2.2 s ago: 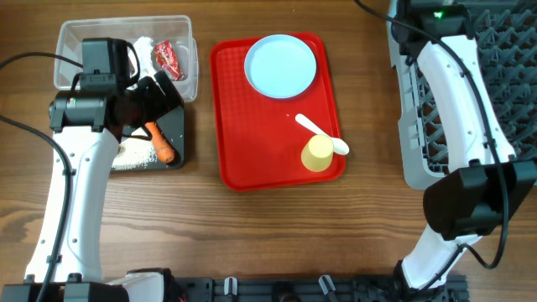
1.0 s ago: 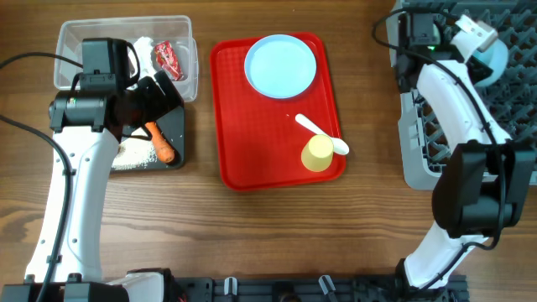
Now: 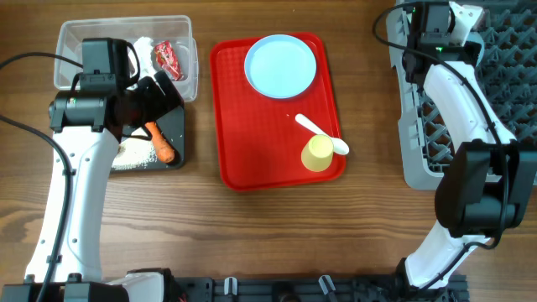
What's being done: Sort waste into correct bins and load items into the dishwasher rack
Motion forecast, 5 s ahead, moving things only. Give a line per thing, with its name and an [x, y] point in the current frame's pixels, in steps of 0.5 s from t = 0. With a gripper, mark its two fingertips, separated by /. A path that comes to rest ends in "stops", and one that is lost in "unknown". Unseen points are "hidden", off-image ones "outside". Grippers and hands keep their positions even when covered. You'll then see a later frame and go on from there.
light blue bowl: [469, 53] [476, 62] [464, 67] hidden hidden hidden [432, 100] stops
robot's right gripper: [476, 54]/[477, 54] [483, 61]/[484, 61] [471, 68]/[471, 68] [406, 77]/[436, 60] [391, 72]/[425, 58] [341, 24]/[373, 20] [285, 60]/[308, 64] [299, 64]/[316, 68] [308, 75]/[318, 79] [308, 77]/[310, 78] [304, 80]/[304, 80]

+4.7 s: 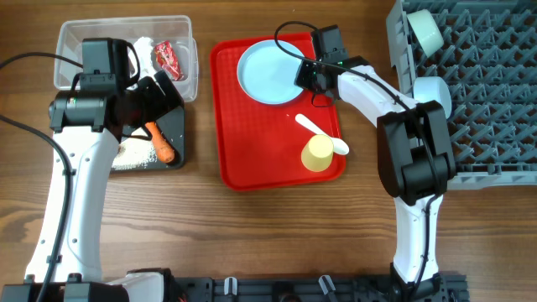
light blue plate: [272, 72] [285, 49] hidden hidden [500, 10] [485, 20] [477, 25] [479, 23] [478, 26] [475, 32] [476, 33]
robot's right gripper: [305, 79]/[305, 80] [309, 74]/[309, 74] outside outside outside outside [522, 4]/[522, 4] outside [501, 16]/[528, 9] outside [399, 11]/outside

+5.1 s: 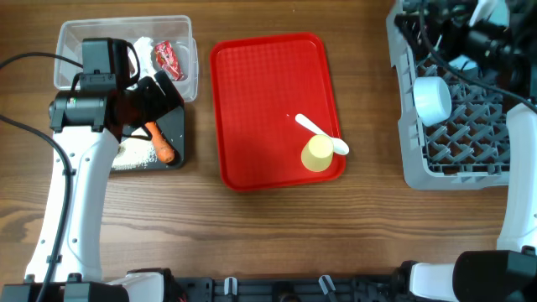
yellow cup: [317, 154] [317, 154] [317, 154] [317, 154] [317, 154] [317, 154] [318, 154] [318, 154] [303, 149] [280, 139] [265, 130]
robot's left gripper: [137, 117]/[175, 94] [137, 116]/[175, 93] [160, 89]/[196, 68] [293, 117]/[331, 122] [309, 129]/[345, 144] [306, 137]/[340, 151] [312, 138]/[332, 147] [311, 139]/[331, 147] [293, 130]/[313, 135] [264, 123]/[285, 128] [247, 113]/[267, 118]
robot's right gripper: [394, 25]/[424, 15] [355, 54]/[387, 49] [390, 46]/[426, 49] [430, 44]/[466, 58] [429, 47]/[464, 62] stops

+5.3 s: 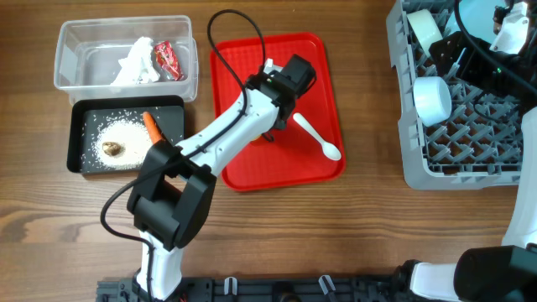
yellow cup: [257, 125] hidden [268, 130] [268, 137] [269, 144] [270, 151] [266, 154] [266, 154] [266, 154] [270, 153] [270, 153]
robot's left gripper: [247, 107]/[267, 113] [258, 109]/[278, 116] [261, 112]/[284, 119] [268, 116]/[294, 123] [260, 115]/[283, 123] [265, 128]/[282, 132] [240, 124]/[278, 130] [245, 143]/[282, 150] [252, 142]/[288, 149] [256, 125]/[295, 125] [172, 110]/[207, 90]
robot's right gripper: [430, 47]/[467, 63] [431, 48]/[467, 63] [431, 48]/[467, 64] [431, 48]/[467, 64] [431, 48]/[467, 64] [430, 48]/[466, 64] [430, 48]/[466, 64] [430, 48]/[466, 64] [430, 48]/[466, 64] [425, 47]/[459, 63] [314, 80]/[353, 74]

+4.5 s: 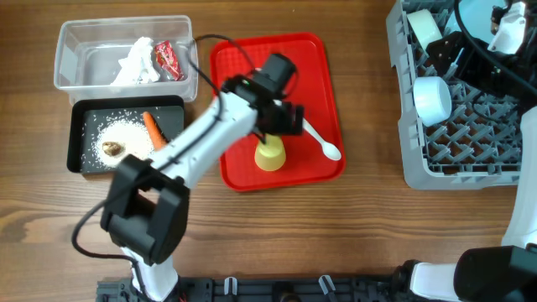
yellow cup: [270, 153] [270, 153] [270, 153] [271, 152] [291, 153] [318, 155] [316, 155] [315, 156] [310, 148] [303, 135] [295, 122]
robot's left gripper: [256, 125]/[295, 125] [172, 110]/[207, 90] [151, 114]/[184, 91] [138, 118]/[169, 93] stops
robot's right gripper: [425, 47]/[459, 63] [314, 80]/[353, 74] [261, 150]/[294, 136] [258, 148]/[284, 134] [261, 146]/[280, 135] [261, 153]/[293, 134] [294, 142]/[330, 130] [301, 156]/[329, 146] [305, 162]/[329, 154] [304, 151]/[327, 143] [300, 117]/[332, 106]

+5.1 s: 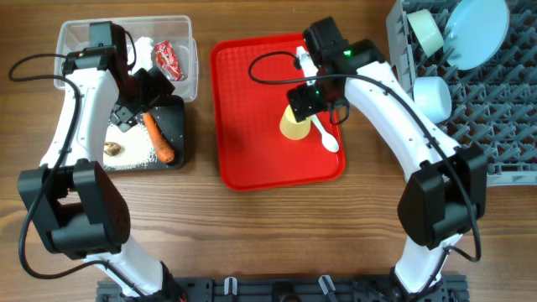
yellow cup: [295, 122] [298, 120] [301, 122] [304, 126] [307, 131] [309, 134] [309, 133] [306, 129] [306, 131] [305, 133] [309, 139]
robot's right gripper: [293, 111]/[326, 100] [286, 118]/[314, 107] [289, 121]/[313, 111] [294, 118]/[319, 108] [295, 133]/[329, 120] [299, 142]/[326, 132] [301, 140]/[326, 130] [296, 131]/[322, 121] [292, 127]/[319, 118] [296, 129]/[318, 121] [304, 119]/[327, 111]

